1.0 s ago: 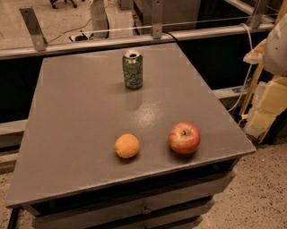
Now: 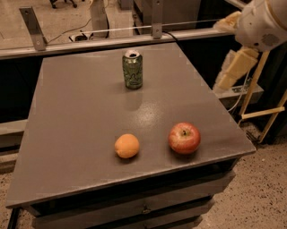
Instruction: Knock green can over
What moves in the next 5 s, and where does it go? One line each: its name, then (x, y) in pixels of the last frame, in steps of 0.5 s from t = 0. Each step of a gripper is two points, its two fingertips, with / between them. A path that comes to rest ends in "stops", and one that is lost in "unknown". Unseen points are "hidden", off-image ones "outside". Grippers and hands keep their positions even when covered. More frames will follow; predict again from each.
green can: (133, 70) (133, 70) (133, 70) (133, 70) (133, 70) (133, 70) (133, 70) (133, 69) (133, 67) (130, 69) (124, 80)
robot gripper: (217, 91)/(214, 27) (189, 73)/(193, 17) (169, 70)/(176, 25) (155, 73)/(162, 34) (145, 74)/(153, 39) (135, 74)/(143, 41) (128, 71)/(135, 46) (124, 67)/(128, 50) (123, 66)/(123, 49) (118, 72)/(117, 56) (110, 88)/(111, 73)

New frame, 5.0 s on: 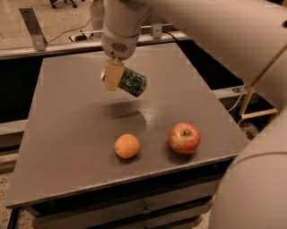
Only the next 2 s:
green can: (124, 80) (130, 86) (132, 89) stops
robot gripper: (110, 88)/(111, 73) (119, 98)/(117, 81) (123, 103)/(120, 82) (126, 105)/(122, 80) (129, 108)/(123, 78)

